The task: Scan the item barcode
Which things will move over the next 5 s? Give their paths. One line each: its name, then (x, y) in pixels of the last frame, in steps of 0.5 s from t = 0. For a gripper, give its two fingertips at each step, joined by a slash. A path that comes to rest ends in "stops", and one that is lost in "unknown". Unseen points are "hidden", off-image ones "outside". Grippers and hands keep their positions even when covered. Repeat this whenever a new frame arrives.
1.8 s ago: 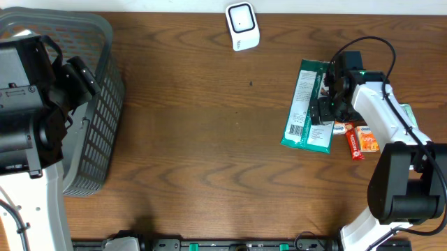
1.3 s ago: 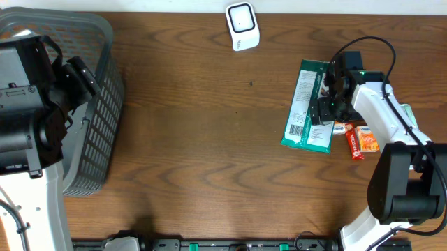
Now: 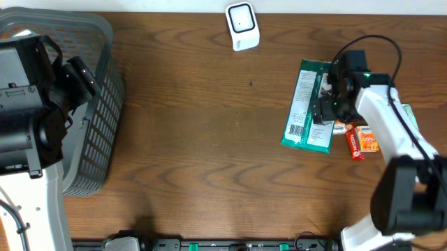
robot's left gripper: (40, 91)/(80, 71) (40, 91)/(80, 71) (40, 91)/(80, 71) (40, 91)/(80, 71) (40, 91)/(80, 71) (40, 91)/(80, 71) (40, 91)/(80, 71) (40, 91)/(80, 71) (40, 91)/(80, 71) (8, 124)/(54, 98) (27, 187)/(69, 161)
robot's right gripper: (317, 115)/(351, 114) (352, 95)/(400, 96) (373, 131)/(429, 133) (348, 147)/(396, 146) (341, 136)/(390, 131) (323, 140)/(362, 138) (321, 143)/(360, 140) stops

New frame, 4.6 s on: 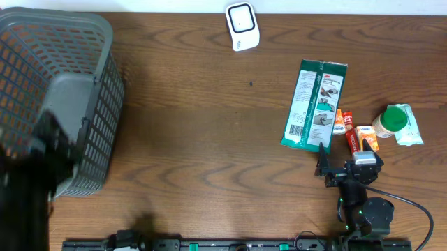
robot's left gripper: outside/(47, 115) (32, 188)/(73, 163) (30, 168)/(67, 152) (55, 144)/(84, 133) (85, 145)/(109, 131) (97, 144)/(126, 134) (107, 144)/(141, 141) stops

